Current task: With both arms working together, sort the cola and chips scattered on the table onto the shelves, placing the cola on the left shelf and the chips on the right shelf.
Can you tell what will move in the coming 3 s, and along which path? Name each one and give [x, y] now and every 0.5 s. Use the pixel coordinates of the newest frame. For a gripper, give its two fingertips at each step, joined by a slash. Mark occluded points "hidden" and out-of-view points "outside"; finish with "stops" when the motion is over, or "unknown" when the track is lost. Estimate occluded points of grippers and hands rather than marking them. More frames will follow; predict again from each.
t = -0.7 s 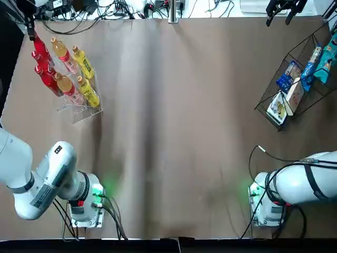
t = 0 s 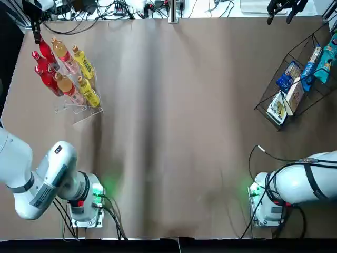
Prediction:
left gripper: [38, 44]/[37, 37] [42, 46]/[41, 36] [64, 36]/[60, 26] [88, 35]/[77, 25] [112, 33]/[94, 24] [86, 20]/[74, 12] [87, 20]/[74, 12]
right gripper: [269, 25]/[288, 24] [270, 25]/[289, 24] [269, 24]/[289, 23] [269, 22]/[289, 21] [269, 20]/[288, 18] [268, 17]/[288, 16] [269, 16]/[288, 15]

